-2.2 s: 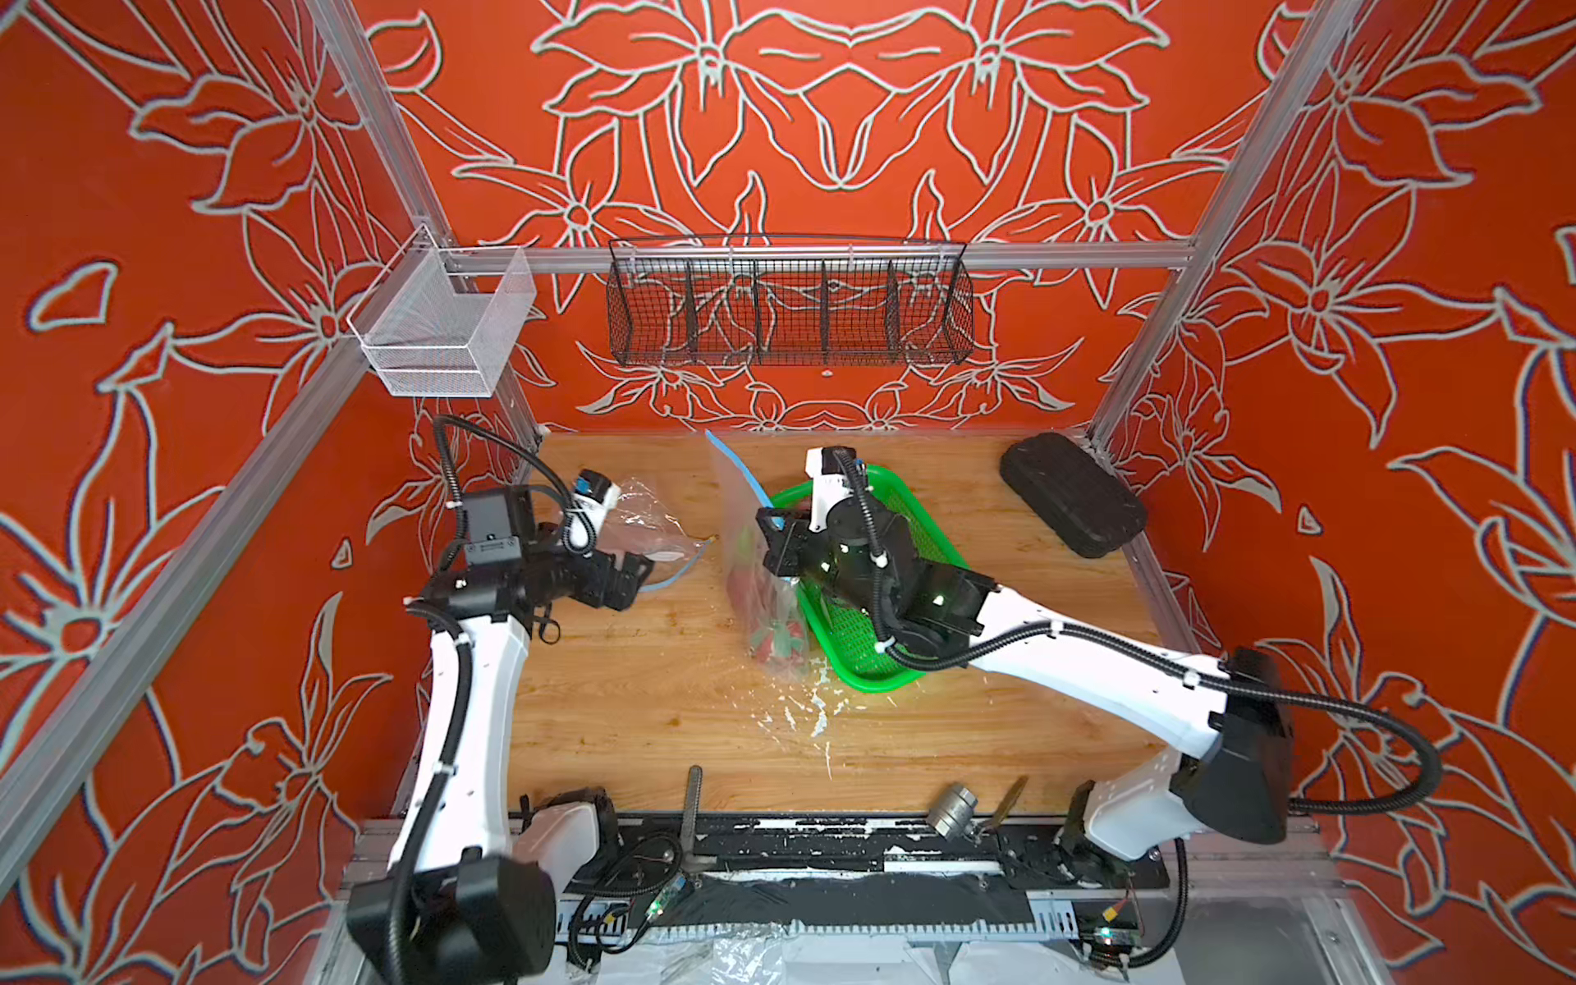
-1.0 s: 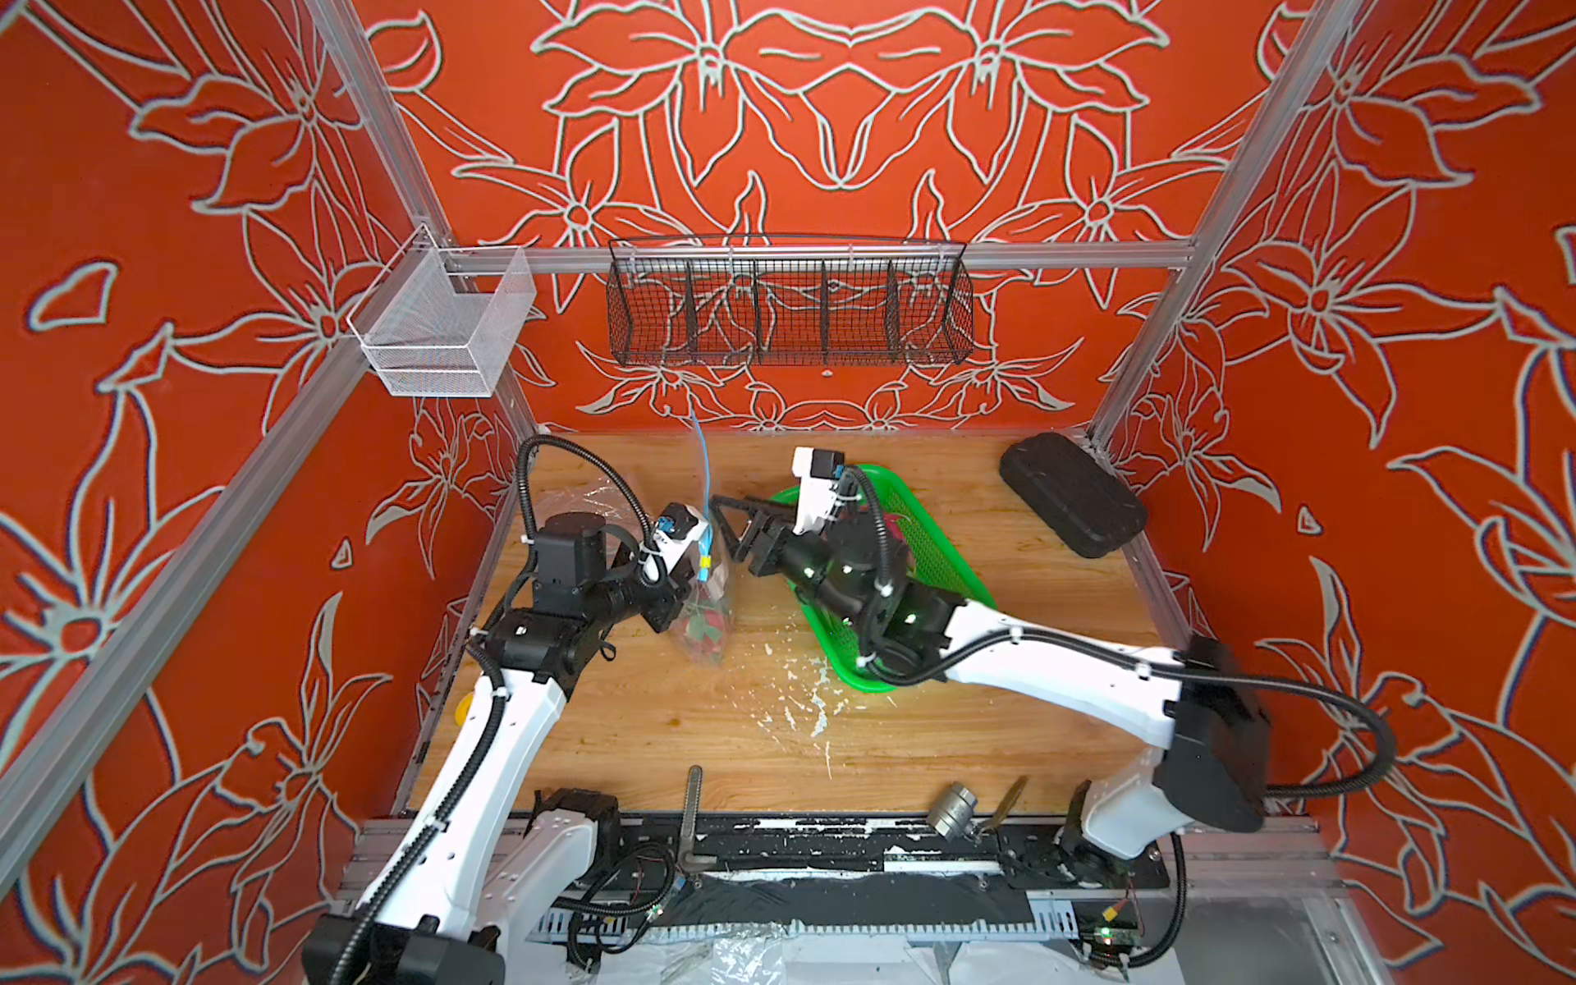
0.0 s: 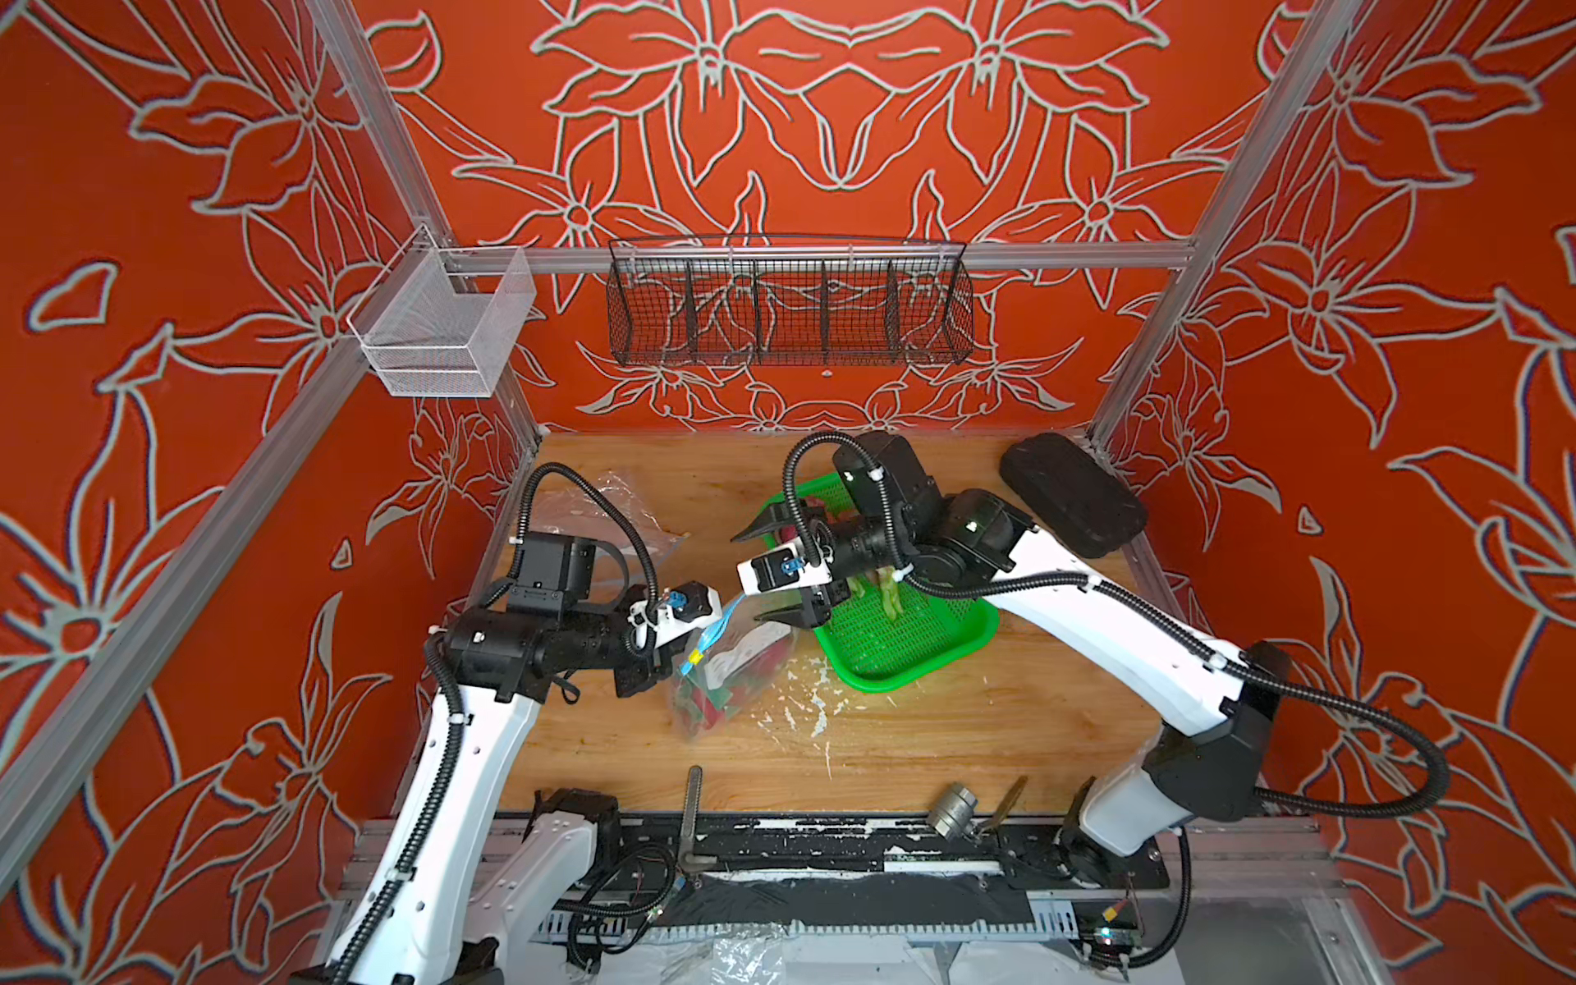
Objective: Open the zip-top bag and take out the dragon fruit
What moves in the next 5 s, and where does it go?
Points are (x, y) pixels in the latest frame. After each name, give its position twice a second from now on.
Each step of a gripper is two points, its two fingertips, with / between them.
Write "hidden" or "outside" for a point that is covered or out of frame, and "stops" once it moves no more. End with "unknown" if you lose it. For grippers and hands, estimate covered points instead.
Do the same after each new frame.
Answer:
clear zip-top bag: (734, 655) (731, 643) (736, 614) (736, 601) (736, 597) (736, 603) stops
red dragon fruit: (704, 702) (702, 697) (715, 671) (715, 654) stops
pink dragon fruit with green stem: (756, 662) (756, 657) (765, 636) (768, 623) stops
left gripper: (692, 653)/(687, 645) (687, 630)/(682, 621) (687, 602)/(669, 603) (689, 590)/(672, 567) (684, 570)/(673, 552) (680, 561)/(672, 554) (680, 564)/(672, 557) (675, 571)/(667, 564) (673, 571)/(665, 564) (668, 567)/(661, 560) (664, 571)/(649, 545)
right gripper: (734, 537)/(756, 616) (721, 569)/(729, 576) (728, 543)/(733, 550) (734, 529)/(739, 537) (732, 522)/(735, 541) (707, 510)/(704, 561) (677, 544)/(685, 589) (665, 552)/(672, 576) (659, 560)/(664, 570) (663, 558)/(670, 565) (680, 545)/(687, 553)

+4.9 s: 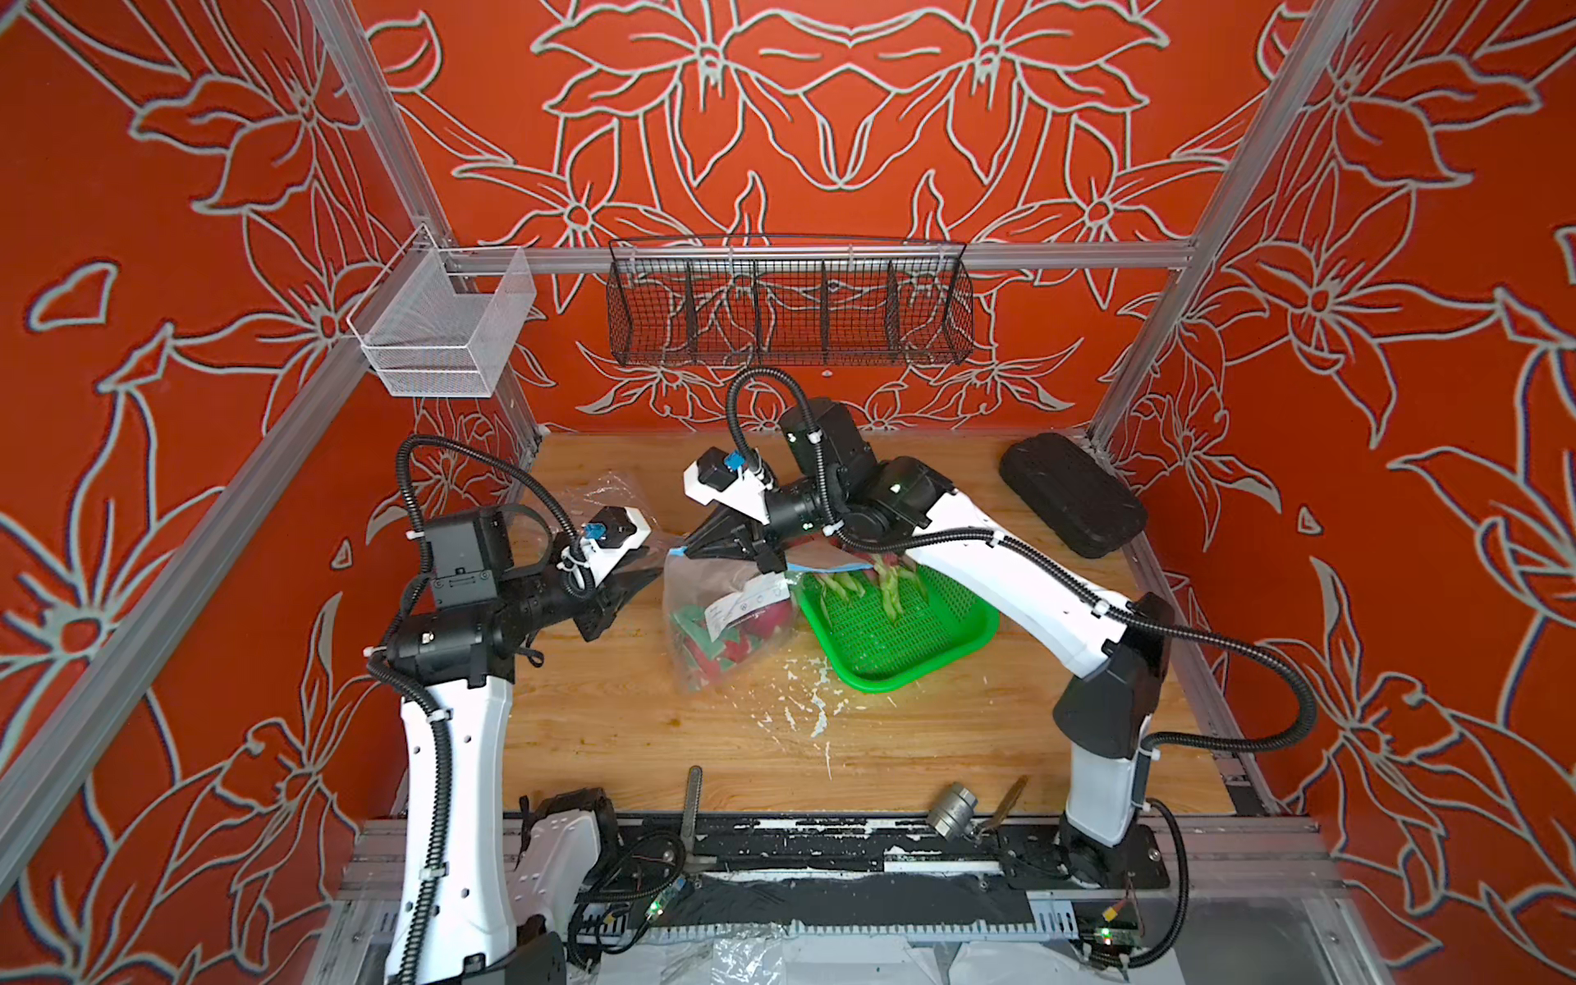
clear zip-top bag: (734, 611) (736, 608) (725, 602) (714, 596) (714, 590) (719, 598) (719, 598) (719, 599) (719, 600) (696, 585) (664, 548)
red dragon fruit: (709, 650) (709, 648) (702, 643) (694, 638) (696, 638) (697, 638) (697, 638) (697, 638) (697, 638) (684, 629) (664, 597)
pink dragon fruit with green stem: (766, 623) (766, 621) (758, 619) (751, 618) (753, 616) (756, 620) (756, 621) (755, 621) (754, 623) (741, 624) (721, 592)
left gripper: (662, 571)/(648, 549) (672, 569)/(653, 527) (653, 552)/(640, 527) (633, 534)/(628, 527) (635, 530)/(630, 523) (642, 541)/(637, 533) (640, 544)/(635, 537) (639, 541)/(635, 534) (638, 536)/(633, 529) (607, 520)/(602, 514) (574, 499)/(569, 493)
right gripper: (680, 547)/(687, 554) (682, 539)/(689, 547) (699, 536)/(707, 544) (717, 532)/(724, 542) (727, 515)/(724, 564) (677, 503)/(676, 546) (679, 525)/(679, 551) (680, 532)/(682, 548) (682, 536)/(686, 545) (725, 521)/(730, 529) (753, 477)/(757, 484)

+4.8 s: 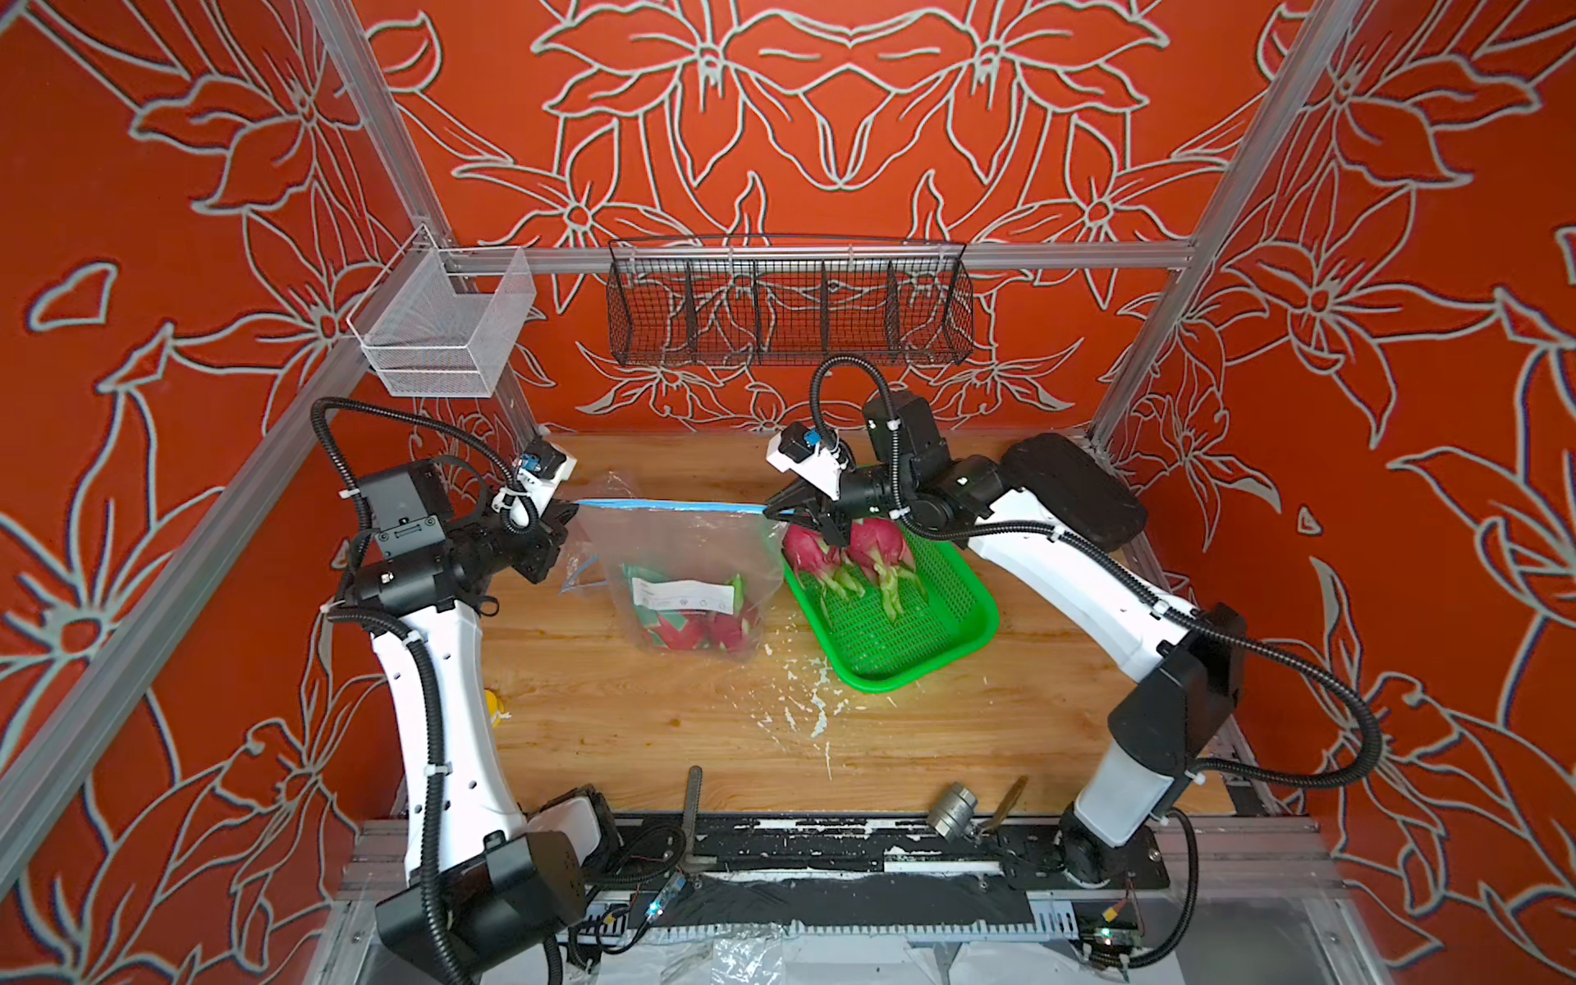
clear zip-top bag: (675, 571) (648, 512) (714, 547) (734, 599) (741, 619) (745, 632) (749, 643) (741, 633) (731, 621) (724, 616) (714, 608)
red dragon fruit: (672, 621) (653, 561) (677, 564) (681, 584) (682, 581) (685, 581) stops
pink dragon fruit with green stem: (729, 625) (709, 542) (731, 534) (730, 560) (731, 560) (734, 561) (736, 565) (735, 568) stops
left gripper: (579, 507)/(574, 502) (566, 488)/(562, 480) (655, 621)/(650, 616) (683, 680)/(677, 669) (716, 707)/(707, 689) (723, 697)/(714, 681) (717, 687)/(708, 675) (707, 661)/(697, 648) (690, 641)/(683, 628) (675, 618)/(670, 608) (677, 633)/(670, 623)
right gripper: (763, 507)/(768, 515) (736, 431)/(741, 438) (771, 552)/(778, 561) (820, 635)/(830, 659) (798, 680)/(813, 713) (790, 704)/(809, 744) (754, 736)/(778, 779) (712, 727)/(730, 762) (710, 703)/(724, 736) (721, 687)/(734, 722) (682, 670)/(702, 707)

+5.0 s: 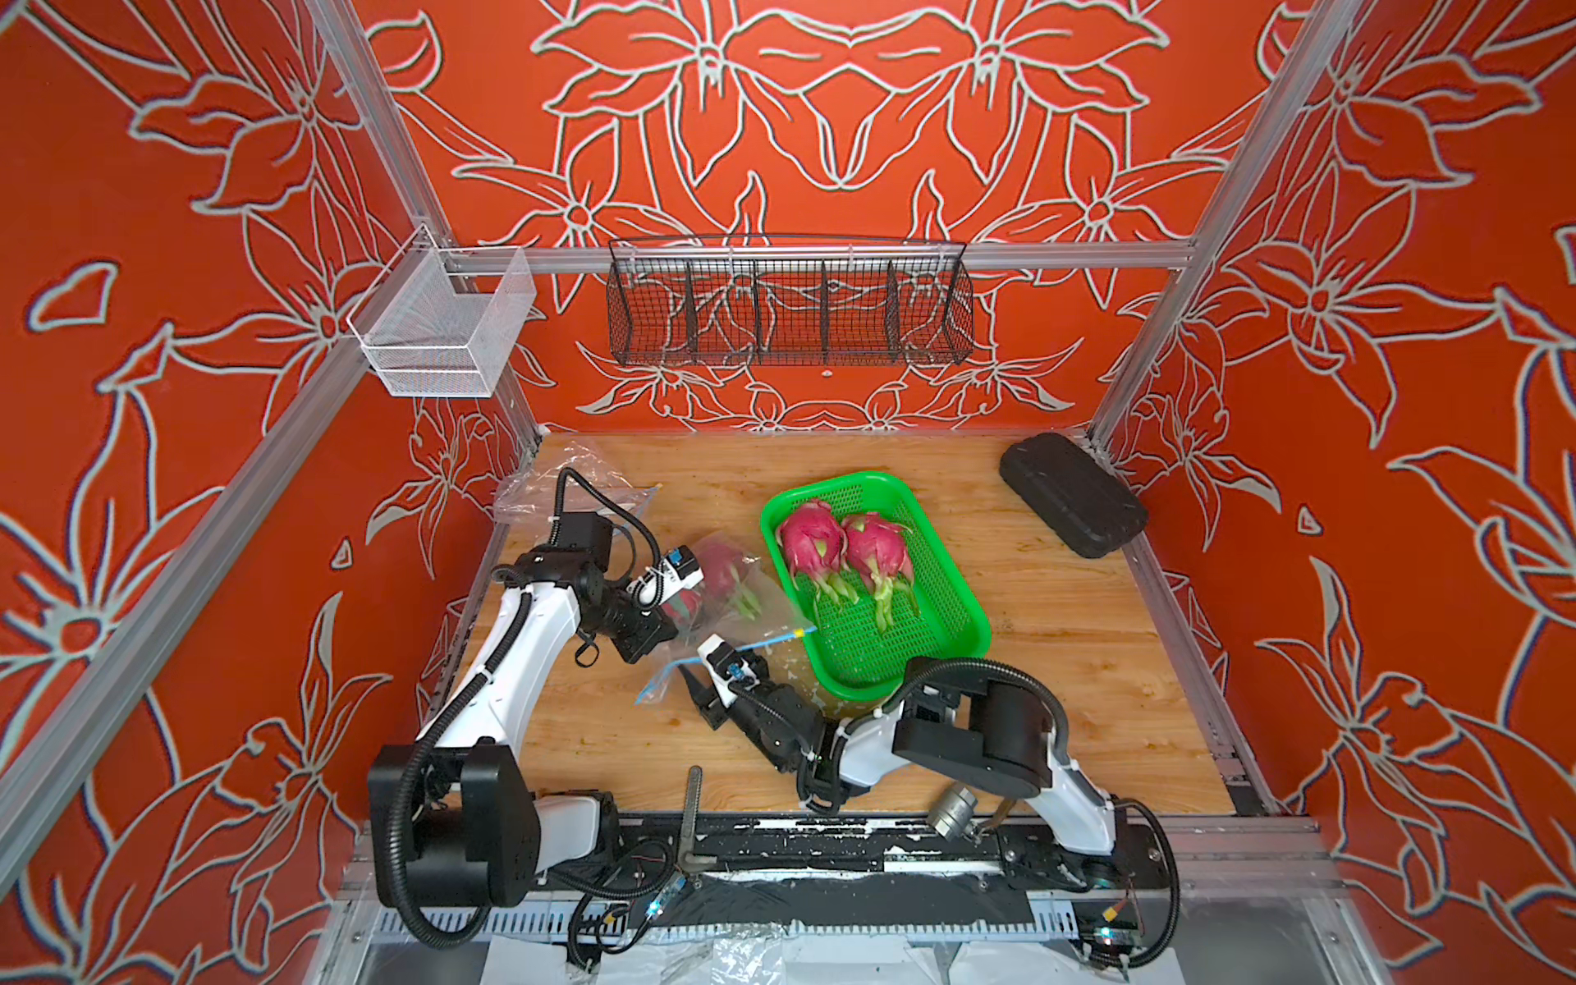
clear zip-top bag: (714, 608) (709, 608) (699, 611) (712, 627) (725, 638) (723, 625) stops
left gripper: (677, 633)/(670, 623) (655, 616)/(648, 606) (643, 613)/(635, 606) (643, 614)/(633, 605) (661, 658)/(648, 644) (691, 729)/(677, 712) (693, 714)/(682, 699) stops
right gripper: (682, 670)/(702, 707) (712, 675)/(717, 714) (729, 682)/(734, 731) (747, 697)/(754, 748) (753, 702)/(761, 753) (741, 689)/(751, 742) (736, 685)/(746, 739) (739, 687)/(748, 740) (742, 690)/(752, 743) (739, 688)/(750, 740) (731, 685)/(745, 736)

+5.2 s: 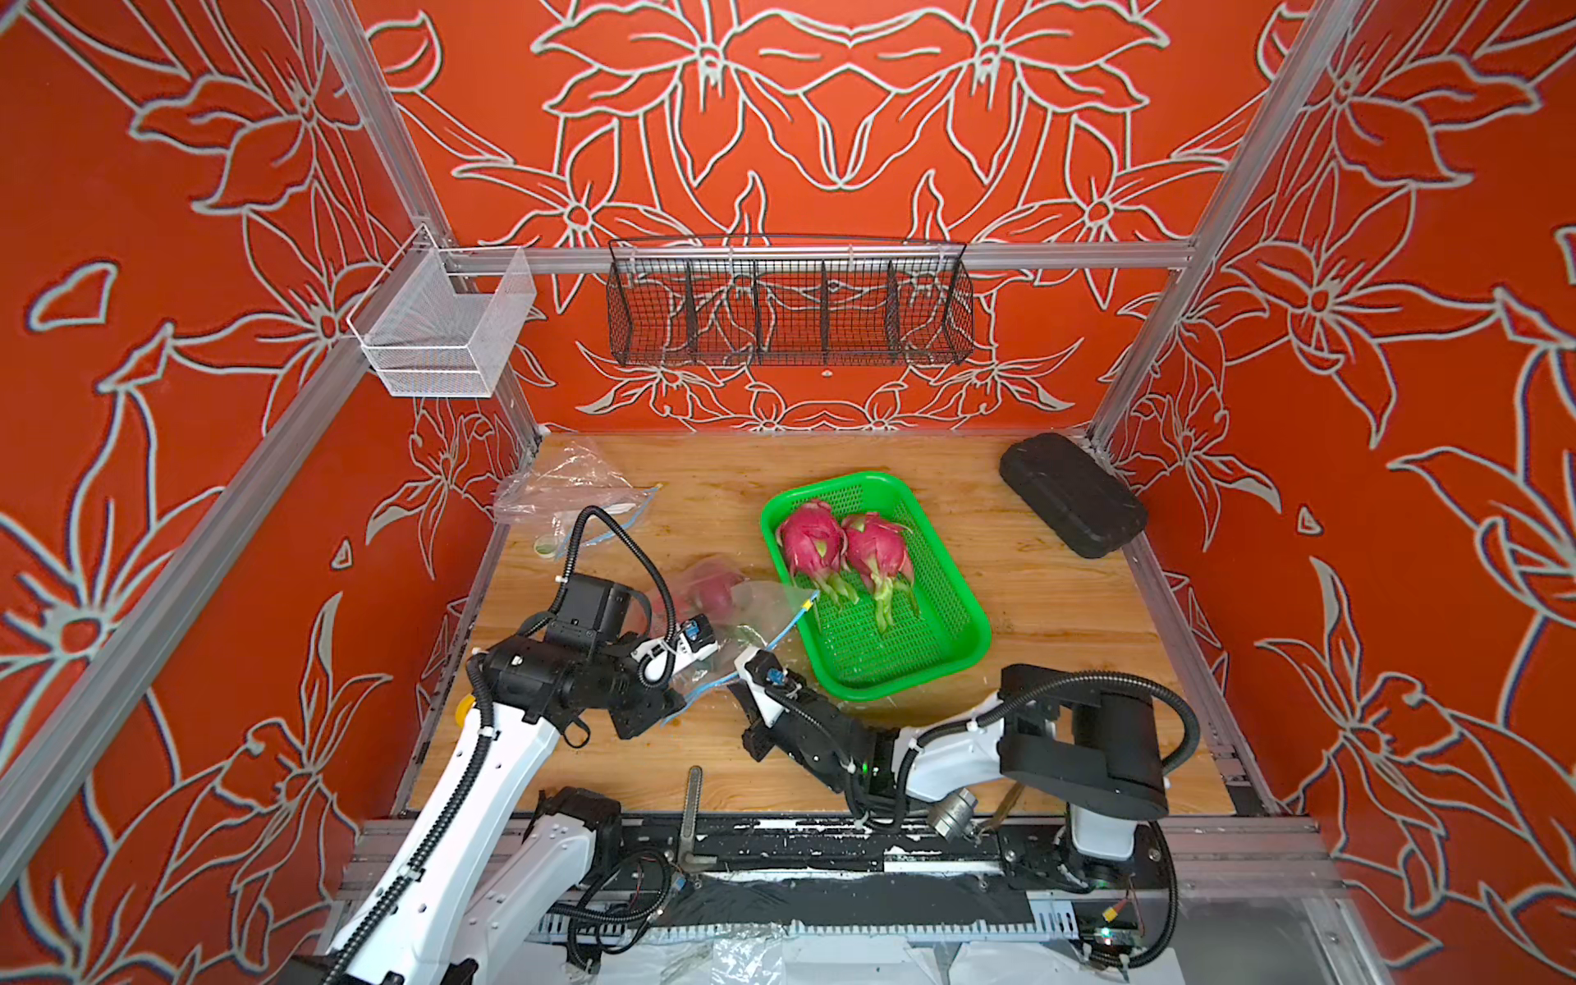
left gripper: (687, 704)/(680, 694) (685, 682)/(677, 672) (690, 684)/(683, 674) (696, 687)/(688, 677) (688, 670)/(681, 660) (685, 666)/(678, 656) (688, 675)/(681, 666) (688, 680)/(681, 670) (659, 664)/(646, 648) (639, 662)/(626, 643) (640, 653)/(630, 637)
right gripper: (729, 685)/(744, 736) (726, 685)/(744, 736) (734, 683)/(750, 736) (742, 682)/(757, 736) (762, 700)/(782, 755) (761, 706)/(792, 768) (739, 678)/(764, 723) (732, 657)/(749, 689) (710, 629)/(721, 678) (698, 629)/(706, 685) (702, 635)/(710, 686)

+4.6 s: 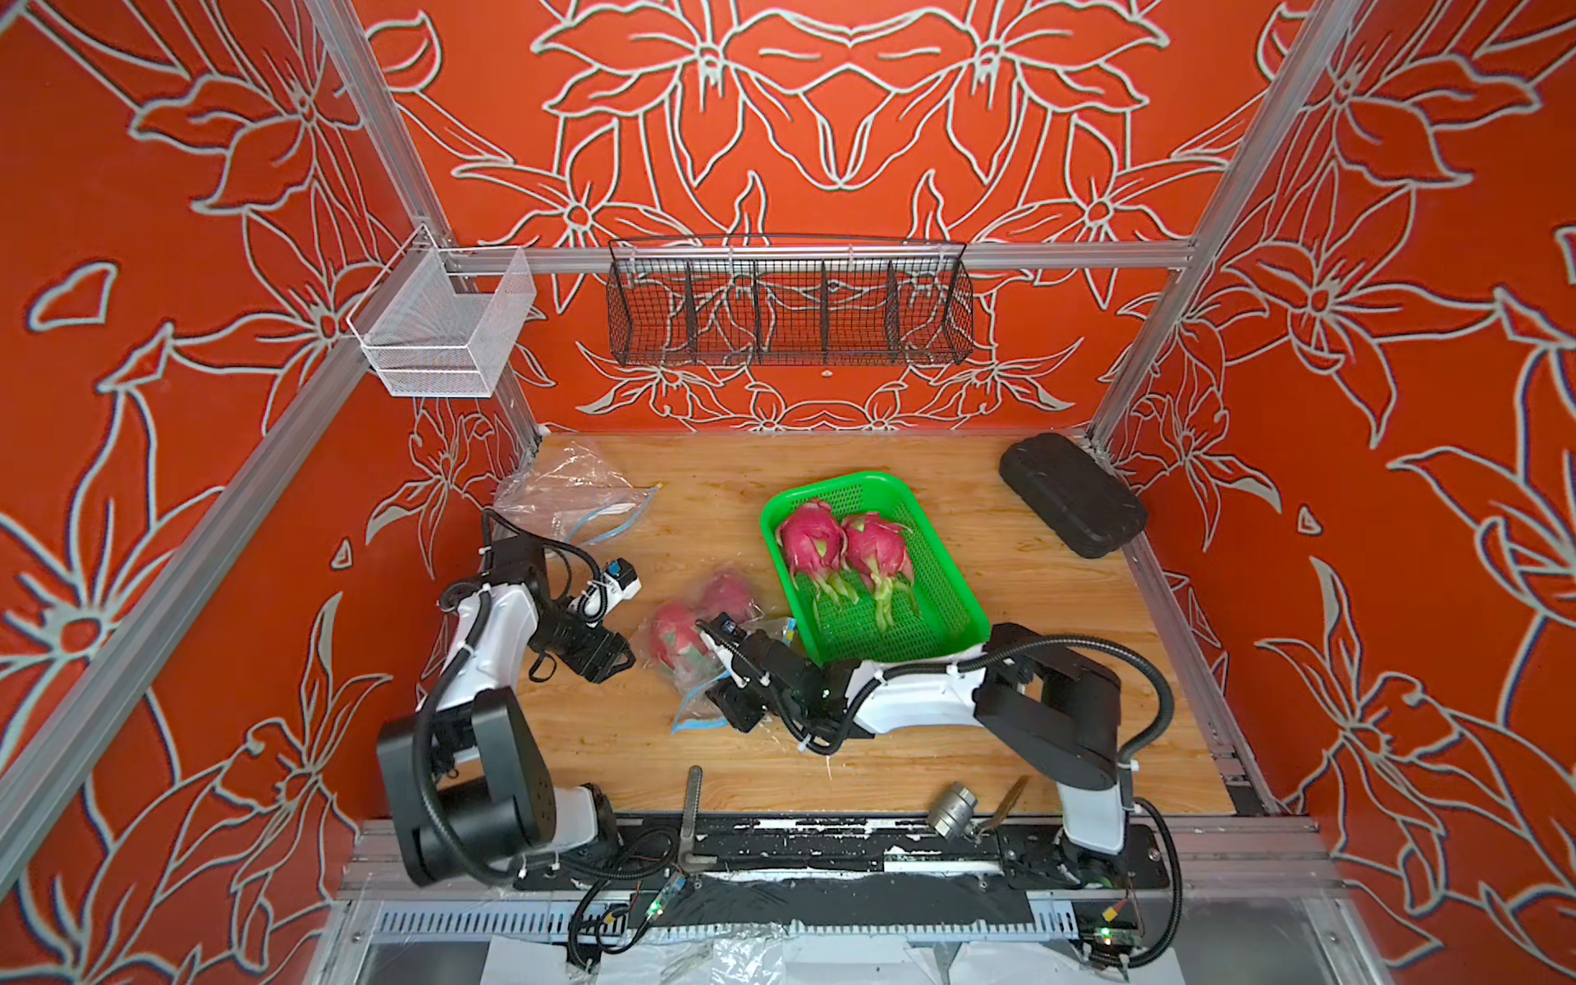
red dragon fruit: (677, 638) (679, 640) (681, 644) (686, 655) (696, 665) (706, 672) (717, 680) (776, 680) (864, 566) (885, 589) (895, 611)
pink dragon fruit with green stem: (729, 601) (725, 596) (723, 594) (720, 598) (718, 597) (715, 586) (712, 576) (685, 557) stops
left gripper: (635, 662)/(623, 643) (641, 650)/(632, 636) (639, 641)/(632, 628) (645, 664)/(637, 649) (658, 676)/(651, 660) (648, 642)/(642, 631) (638, 608)/(633, 601) stops
right gripper: (697, 630)/(704, 687) (704, 636)/(711, 685) (717, 636)/(722, 686) (723, 642)/(728, 690) (731, 652)/(736, 692) (742, 663)/(749, 692) (753, 675)/(761, 692) (820, 662)/(827, 682) (896, 569)/(901, 593) (919, 583)/(922, 606) (906, 586)/(896, 622)

